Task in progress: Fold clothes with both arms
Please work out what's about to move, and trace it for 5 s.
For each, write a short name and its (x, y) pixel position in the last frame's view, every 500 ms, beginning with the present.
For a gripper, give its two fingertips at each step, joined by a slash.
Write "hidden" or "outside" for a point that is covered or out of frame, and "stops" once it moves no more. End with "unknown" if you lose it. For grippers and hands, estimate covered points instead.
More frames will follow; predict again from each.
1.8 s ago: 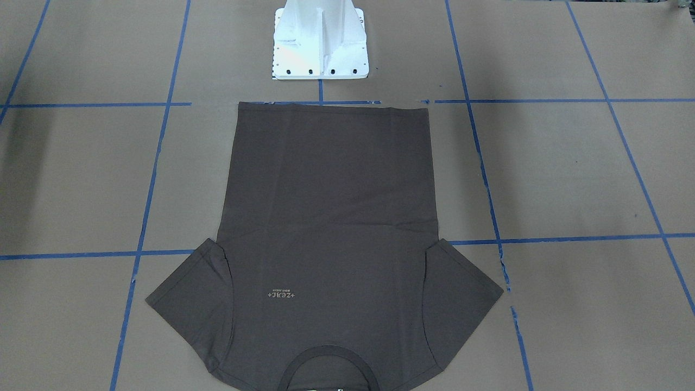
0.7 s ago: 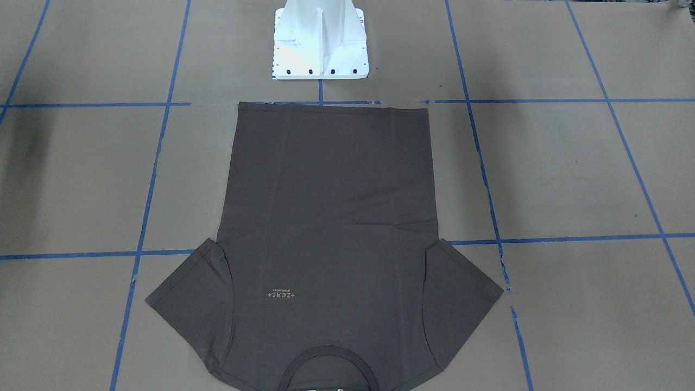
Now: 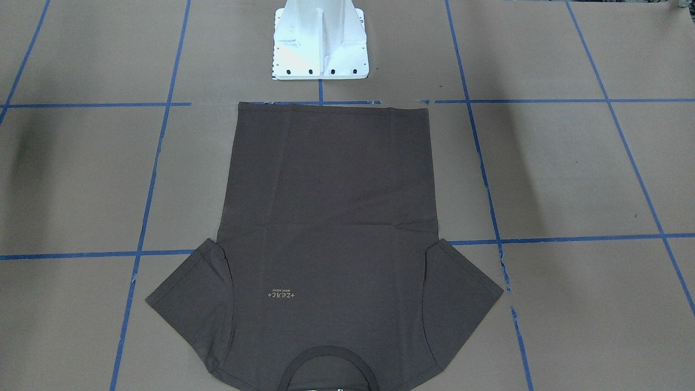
robot's right gripper: outside (56, 257)/outside (146, 289)/(107, 296) (162, 295)/(130, 299) (160, 298)/(133, 301) (163, 301)/(139, 303) (166, 300)/(142, 302) (162, 301)/(145, 302) (157, 304)/(156, 304) (189, 309)/(188, 309) (235, 298)/(233, 297)

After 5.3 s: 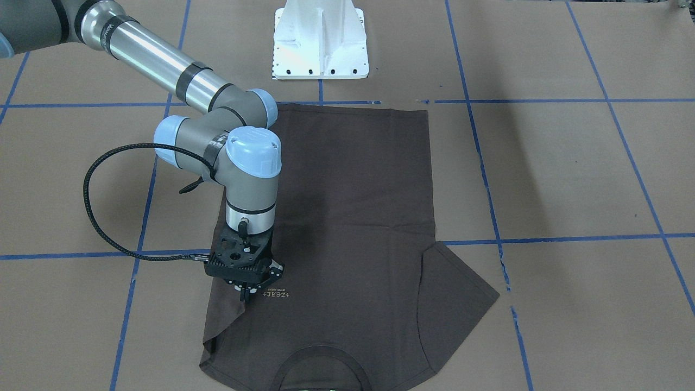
robot's left gripper: outside outside outside outside/(664, 191) (619, 254)/(574, 243) (563, 291)/(526, 290) (534, 295)/(502, 294) (507, 291)/(482, 290) (503, 290)/(481, 290) (501, 295)/(479, 295) (500, 297)/(479, 296)
robot's right gripper: (247, 299)/(245, 298) (270, 294)/(259, 292) (278, 295)/(237, 293) (205, 294)/(150, 302) (124, 267)/(66, 279) (115, 264)/(58, 276) (113, 265)/(56, 276) stops

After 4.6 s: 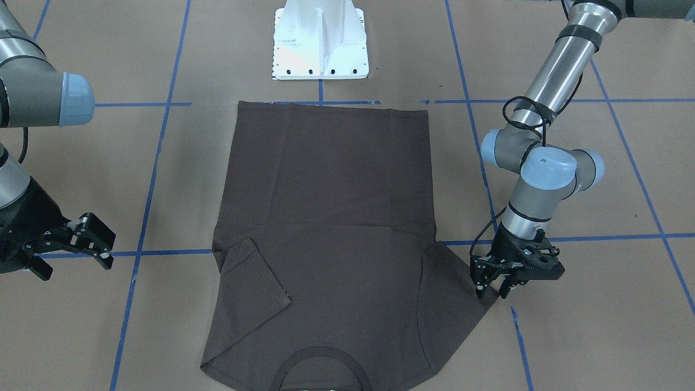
robot's left gripper: (501, 295)/(479, 295) (500, 297)/(479, 296) (501, 296)/(479, 296) (499, 297)/(481, 297) (497, 299)/(485, 299) (484, 299)/(483, 299) (455, 298)/(455, 298) (403, 283)/(402, 283) (405, 279)/(388, 279) (424, 259)/(385, 256) (432, 198)/(394, 190)
robot's right gripper: (109, 265)/(53, 276) (108, 266)/(52, 276) (108, 266)/(52, 276) (108, 267)/(51, 277) (108, 267)/(52, 277) (109, 267)/(52, 277) (110, 266)/(54, 276) (109, 267)/(53, 276) (109, 266)/(53, 276) (153, 248)/(101, 253) (242, 162)/(201, 166)

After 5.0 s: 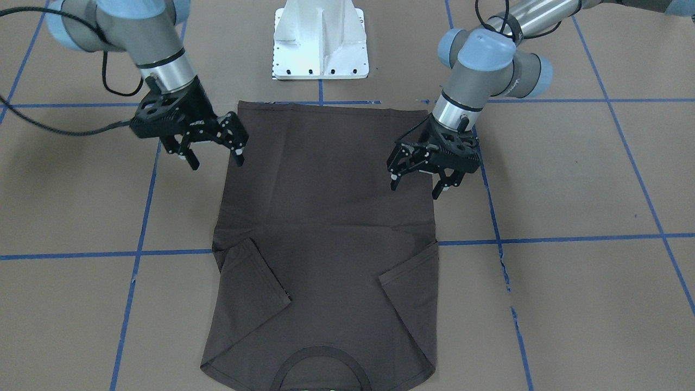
robot's left gripper: (432, 201)/(394, 193) (433, 144)/(399, 137) (431, 121)/(406, 117) (430, 117)/(410, 116) (429, 117)/(411, 116) (422, 117)/(416, 116) (419, 116)/(418, 116) stops
robot's right gripper: (239, 166)/(198, 170) (255, 103)/(221, 105) (254, 91)/(220, 93) (255, 91)/(221, 92) (255, 90)/(221, 92) (255, 90)/(221, 92) (263, 87)/(231, 89) (263, 99)/(239, 98) (259, 105)/(238, 104) (256, 106)/(235, 105) (254, 108)/(234, 107)

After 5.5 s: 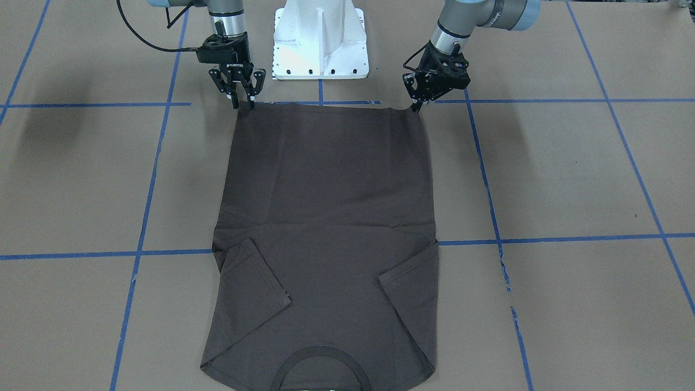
dark brown T-shirt: (325, 250) (324, 237) (323, 224) (325, 203) (330, 174) (333, 174) (335, 195) (337, 215) (338, 220) stops
robot's left gripper: (414, 111)/(414, 111) (414, 110)/(413, 110) (411, 99)/(411, 99) (416, 29)/(415, 29) (423, 20)/(422, 20) (439, 118)/(438, 118) (462, 197)/(460, 197) (454, 239)/(453, 239) (453, 254)/(452, 254) (454, 257)/(452, 257) (454, 239)/(427, 236)
robot's right gripper: (253, 110)/(237, 109) (246, 109)/(246, 109) (241, 88)/(241, 88) (223, 34)/(222, 34) (222, 41)/(222, 41) (228, 101)/(228, 101) (223, 174)/(223, 174) (229, 234)/(228, 234) (228, 256)/(228, 255) (221, 261)/(221, 261) (235, 260)/(211, 255)

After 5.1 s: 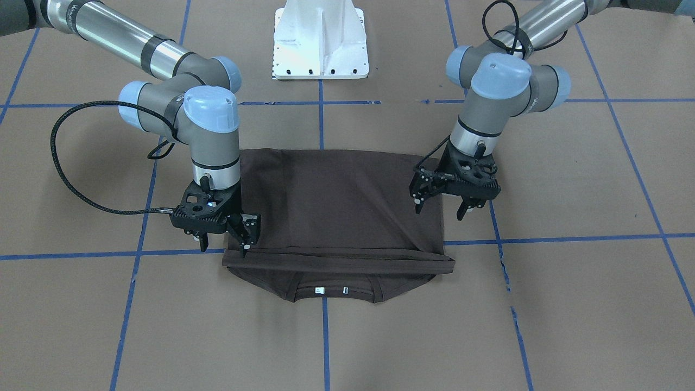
dark brown T-shirt: (339, 222) (339, 222) (339, 222) (346, 223) (361, 226) (375, 229) (389, 243) (402, 259) (415, 276) stops
robot's left gripper: (456, 224)/(421, 218) (454, 170)/(420, 163) (448, 165)/(423, 160) (434, 162)/(424, 160) (427, 160)/(427, 159) (467, 189)/(467, 189) (515, 271)/(514, 271) (524, 335)/(523, 335) (534, 308)/(506, 302) (538, 286)/(495, 275) (536, 284)/(494, 274)
robot's right gripper: (240, 256)/(210, 252) (249, 249)/(206, 244) (248, 248)/(206, 244) (248, 249)/(205, 244) (247, 249)/(204, 244) (244, 249)/(201, 244) (244, 249)/(201, 244) (249, 244)/(206, 240) (277, 241)/(237, 234) (315, 246)/(289, 239) (324, 244)/(303, 238)

